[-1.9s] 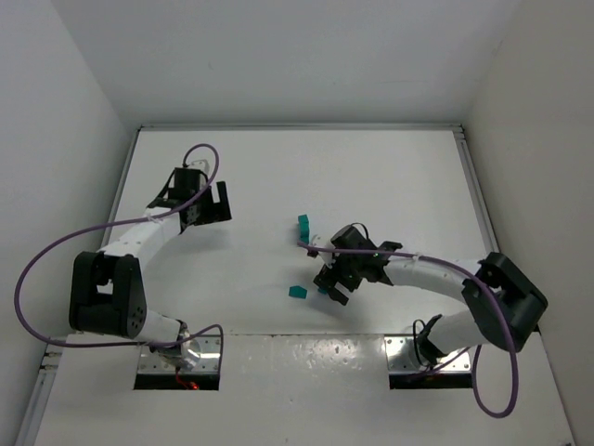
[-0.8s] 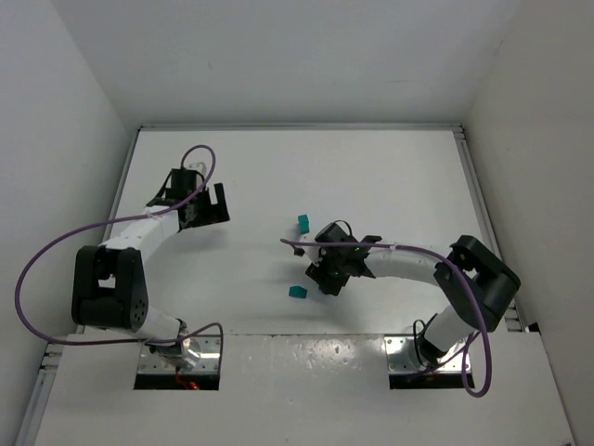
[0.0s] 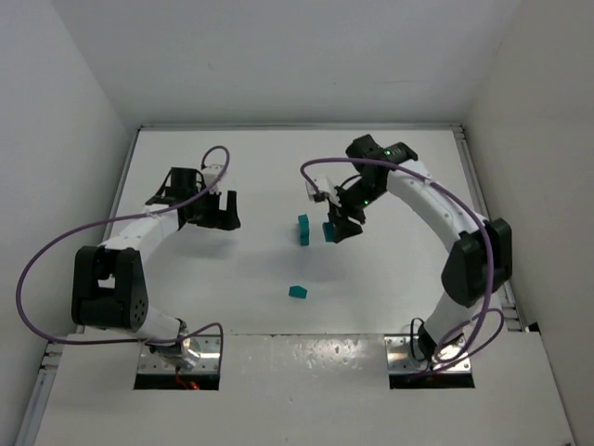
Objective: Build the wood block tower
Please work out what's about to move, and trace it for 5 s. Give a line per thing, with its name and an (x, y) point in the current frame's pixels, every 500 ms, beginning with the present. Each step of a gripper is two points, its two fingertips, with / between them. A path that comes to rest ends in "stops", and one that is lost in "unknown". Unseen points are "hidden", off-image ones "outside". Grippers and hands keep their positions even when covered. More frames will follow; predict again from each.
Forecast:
teal rectangular block: (329, 232) (326, 232) (315, 227) (305, 223) stops
robot's left gripper: (214, 219)/(239, 224) (209, 209)/(235, 215) (201, 209)/(227, 211) (197, 208)/(223, 209) (199, 210)/(225, 210) stops
robot's right gripper: (334, 240)/(330, 226) (330, 238)/(326, 224) (320, 227)/(315, 213) (312, 224)/(308, 210) (311, 225)/(307, 211) stops

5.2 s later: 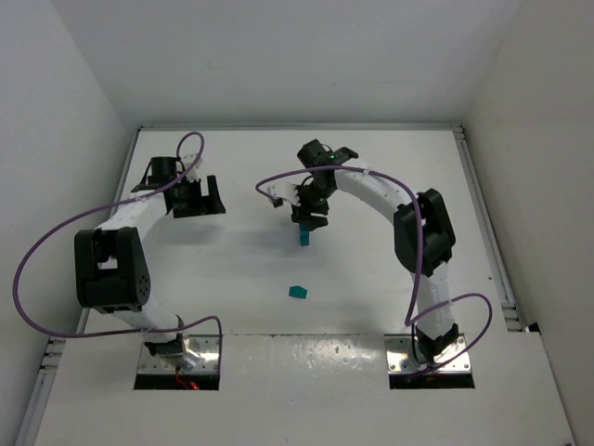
robot's left gripper: (199, 213)/(224, 210) (200, 213)/(225, 211) (200, 213)/(225, 211) (201, 212)/(226, 209) (202, 210)/(226, 208) (237, 171)/(245, 175) (285, 177)/(287, 180) (297, 196)/(299, 200) (304, 197)/(305, 201) (306, 202)/(307, 208) (308, 203)/(309, 210)
robot's right gripper: (309, 230)/(305, 211) (310, 236)/(305, 210) (309, 236)/(304, 210) (309, 235)/(304, 207) (316, 226)/(312, 197) (351, 212)/(364, 196) (340, 206)/(354, 204) (341, 200)/(356, 202) stops

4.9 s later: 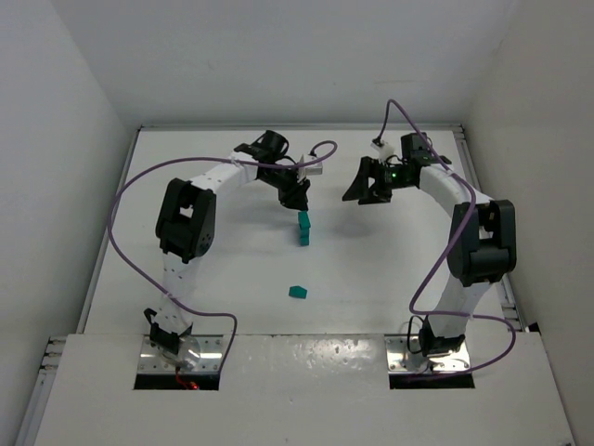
robot's left gripper: (308, 203)/(309, 210) (308, 203)/(308, 211) (308, 203)/(309, 212) (308, 203)/(308, 213) (294, 175)/(298, 181) (214, 172)/(230, 179) (182, 204)/(213, 205) (170, 214)/(202, 212) (174, 218)/(205, 215) stops
robot's right gripper: (344, 198)/(358, 202) (343, 198)/(357, 202) (343, 198)/(357, 202) (342, 198)/(356, 203) (344, 199)/(356, 202) (337, 258)/(340, 245) (320, 288)/(324, 267) (298, 295)/(308, 273) (296, 299)/(303, 276) (297, 301)/(301, 280) (297, 296)/(299, 283)

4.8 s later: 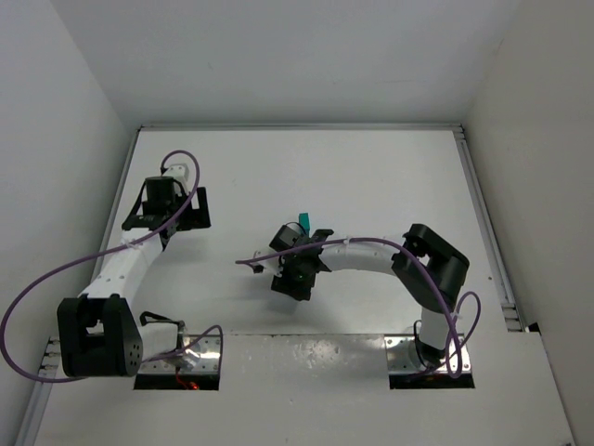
teal house-shaped block: hidden (299, 286) (300, 261) (307, 230) (312, 220) (307, 216) stops
robot's left gripper: (176, 219)/(207, 217) (176, 220)/(207, 217) (173, 220)/(204, 215) (165, 213)/(197, 206) (165, 206)/(197, 199) (166, 206)/(198, 199) stops
robot's right gripper: (297, 299)/(300, 282) (297, 292)/(298, 287) (297, 267)/(300, 262) (312, 220)/(318, 218) (311, 217)/(318, 216) (304, 213)/(310, 211) (303, 211)/(309, 209) (302, 213)/(308, 211) stops

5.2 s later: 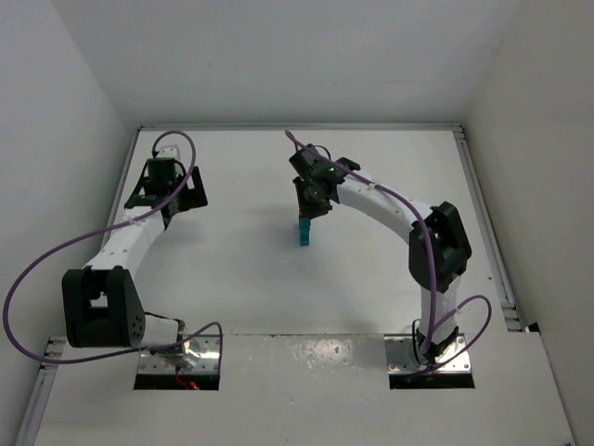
robot's left gripper: (170, 204)/(201, 197) (170, 203)/(201, 197) (170, 203)/(202, 197) (171, 204)/(202, 197) (171, 204)/(202, 198) (171, 204)/(202, 198) (172, 204)/(203, 198) (173, 204)/(203, 198) (177, 203)/(208, 198) (183, 200)/(213, 198) (185, 201)/(214, 198)
robot's right gripper: (304, 217)/(309, 216) (304, 217)/(310, 217) (304, 217)/(309, 217) (304, 218)/(309, 217) (301, 219)/(313, 218) (294, 220)/(316, 217) (291, 223)/(315, 218) (296, 224)/(320, 212) (343, 218)/(344, 218) (326, 230)/(329, 229) (317, 225)/(323, 224)

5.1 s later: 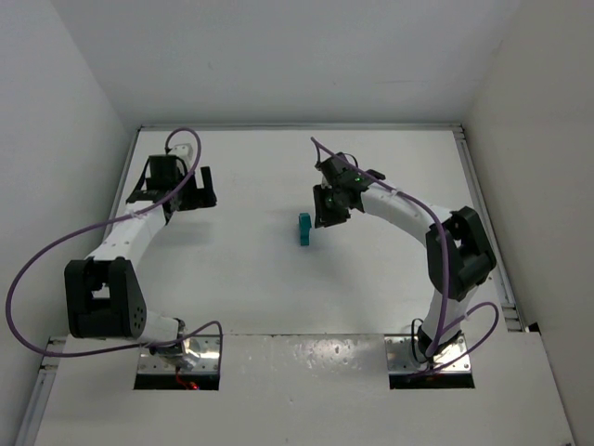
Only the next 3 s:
robot's right gripper: (316, 225)/(323, 225) (314, 226)/(323, 225) (313, 226)/(324, 225) (313, 226)/(324, 225) (312, 227)/(324, 225) (313, 226)/(325, 225) (351, 220)/(380, 216)

